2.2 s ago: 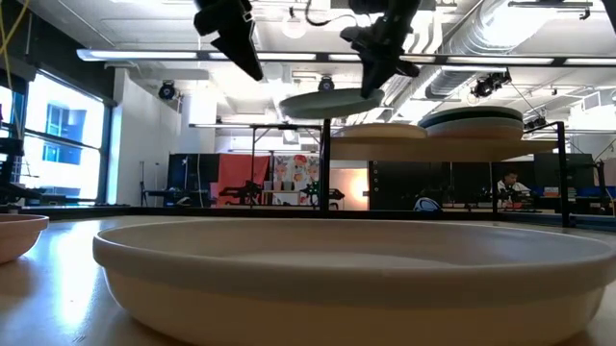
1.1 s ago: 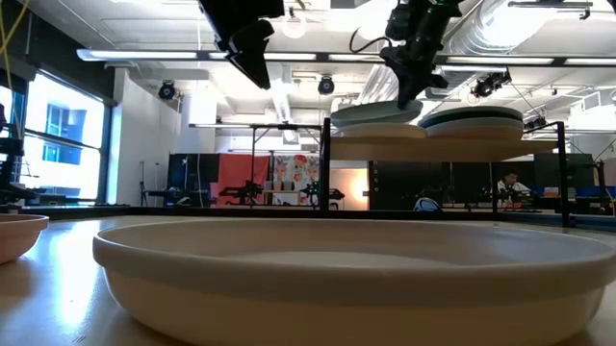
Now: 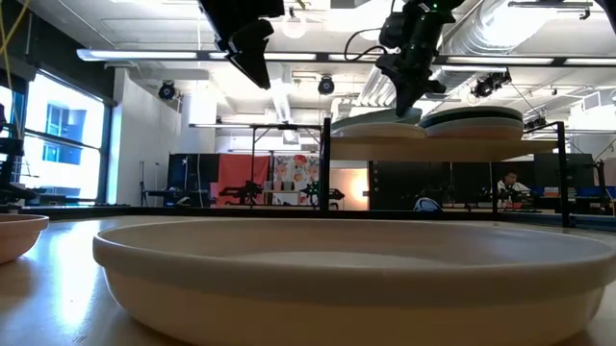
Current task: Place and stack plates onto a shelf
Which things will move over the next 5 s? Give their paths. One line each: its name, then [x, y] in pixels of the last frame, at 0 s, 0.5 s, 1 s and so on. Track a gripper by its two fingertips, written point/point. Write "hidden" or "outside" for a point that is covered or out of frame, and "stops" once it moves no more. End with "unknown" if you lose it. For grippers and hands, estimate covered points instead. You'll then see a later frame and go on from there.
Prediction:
robot's left gripper: [265, 87]/[269, 89] [265, 87]/[269, 89] [264, 91]/[269, 93] [264, 92]/[268, 93] [264, 92]/[268, 93] [263, 92]/[267, 94] [263, 93]/[267, 94] [205, 111]/[207, 110] [147, 138]/[145, 137] [109, 139]/[103, 138] [139, 128]/[138, 121]
robot's right gripper: [400, 116]/[400, 116] [397, 115]/[401, 117] [394, 101]/[400, 106] [392, 129]/[398, 131] [392, 138]/[398, 140] [388, 142]/[395, 144] [384, 126]/[391, 129] [373, 96]/[378, 101] [382, 58]/[389, 67] [373, 39]/[386, 54] [438, 132]/[451, 146]

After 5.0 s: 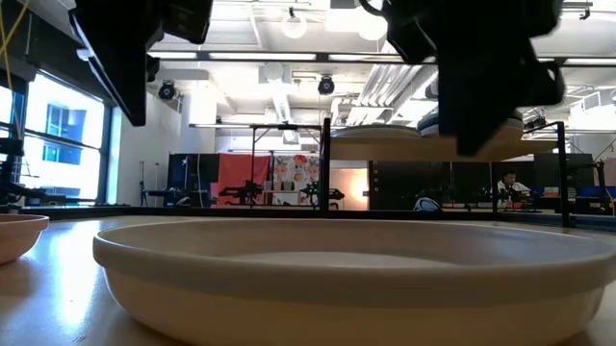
beige plate: [356, 281] [361, 282] [366, 283] [374, 284] [414, 243] [373, 141] [368, 108] [370, 86] [381, 98] [375, 114] [374, 120]
robot's left gripper: [141, 127]/[140, 119] [147, 122]/[146, 112] [147, 122]/[146, 112] [147, 122]/[146, 112] [157, 123]/[156, 115] [180, 131]/[179, 125] [202, 140]/[204, 136] [216, 149]/[221, 147] [218, 153]/[225, 152] [226, 152]/[233, 150] [226, 152]/[233, 150]
robot's right gripper: [443, 137]/[456, 151] [416, 182]/[433, 195] [421, 236]/[439, 243] [440, 251]/[455, 256] [470, 218]/[470, 218] [418, 118]/[418, 118] [401, 80]/[401, 80] [407, 82]/[407, 82] [414, 92]/[414, 92] [405, 117]/[405, 117] [406, 121]/[406, 121]

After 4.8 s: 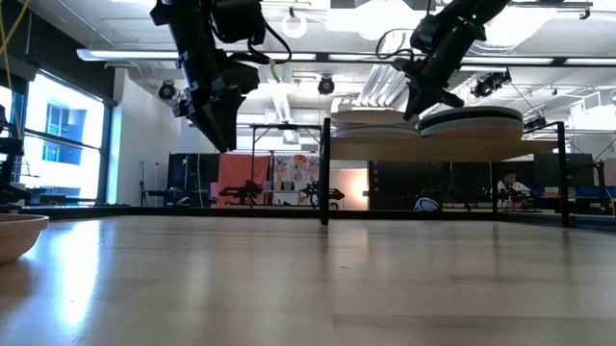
robot's right gripper: [405, 120]/[405, 120] [404, 120]/[404, 120] [407, 122]/[407, 122] [405, 121]/[405, 121] [406, 122]/[406, 122] [407, 122]/[407, 122] [408, 122]/[408, 123] [406, 121]/[407, 122] [395, 107]/[402, 112] [397, 113]/[403, 117] [405, 126]/[411, 130]

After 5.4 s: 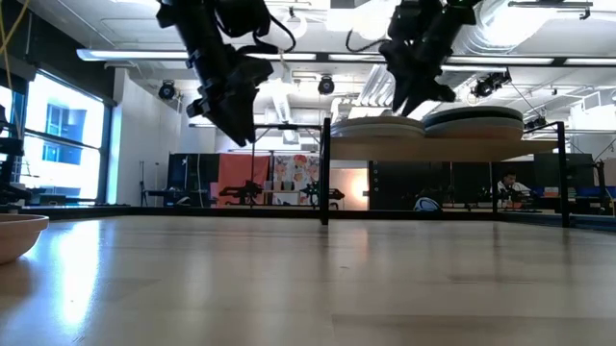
pink plate: [12, 237] [12, 237] [12, 237] [12, 237] [12, 237] [12, 237] [17, 239] [31, 241] [94, 203] [222, 138] [299, 103]
robot's left gripper: [244, 146]/[251, 144] [246, 146]/[255, 141] [199, 139]/[207, 131] [74, 165]/[69, 159] outside outside outside outside [50, 200]/[50, 200] [214, 139]/[214, 139] [261, 112]/[261, 112]
robot's right gripper: [395, 114]/[401, 119] [375, 74]/[381, 81] [371, 57]/[379, 65] [375, 35]/[384, 45] [377, 29]/[386, 39] [377, 29]/[386, 39] [377, 29]/[387, 39] [377, 29]/[386, 39] [377, 30]/[386, 40] [372, 42]/[382, 50] [365, 58]/[374, 65]

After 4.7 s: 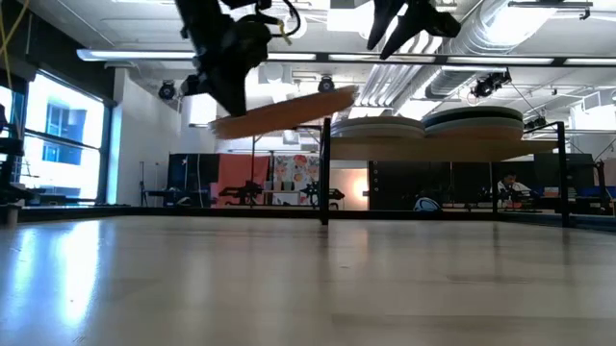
pink plate: [283, 112] [310, 97] [315, 96] [329, 78] [329, 81] [336, 85] [353, 90] [370, 96] [376, 104] [376, 112] [376, 116]
robot's left gripper: [240, 124]/[240, 124] [268, 109]/[268, 109] [273, 107]/[273, 107] [287, 97]/[287, 97] [287, 98]/[288, 97] [292, 94]/[298, 88] [282, 77]/[289, 70] [281, 77]/[287, 71] [278, 80]/[285, 74] [276, 81]/[283, 76] [274, 84]/[280, 79]
robot's right gripper: [371, 51]/[380, 58] [362, 60]/[370, 66] [360, 61]/[368, 67] [359, 64]/[368, 70] [364, 68]/[365, 69] [370, 72]/[370, 72] [385, 88]/[385, 88] [393, 89]/[393, 89] [399, 105]/[399, 105] [400, 110]/[401, 111] [398, 110]/[406, 116]

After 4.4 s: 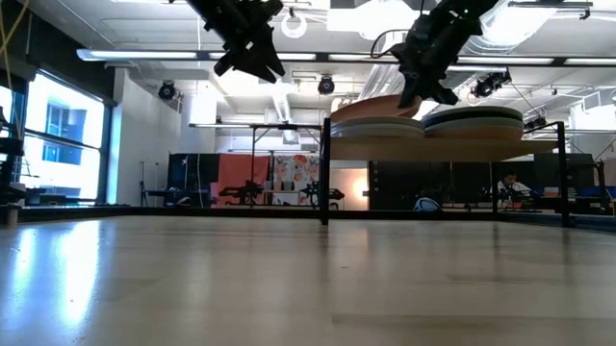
robot's left gripper: [276, 81]/[283, 76] [275, 83]/[282, 77] [273, 85]/[279, 80] [272, 85]/[279, 80] [271, 87]/[278, 81] [268, 89]/[275, 83] [266, 79]/[272, 72] [262, 14]/[263, 0] outside outside [142, 11]/outside
robot's right gripper: [400, 109]/[400, 109] [398, 110]/[405, 116] [407, 107]/[415, 114] [407, 90]/[415, 97] [408, 111]/[416, 116] [404, 126]/[413, 130] [393, 105]/[400, 111] [383, 53]/[387, 63] outside/[385, 4] outside outside

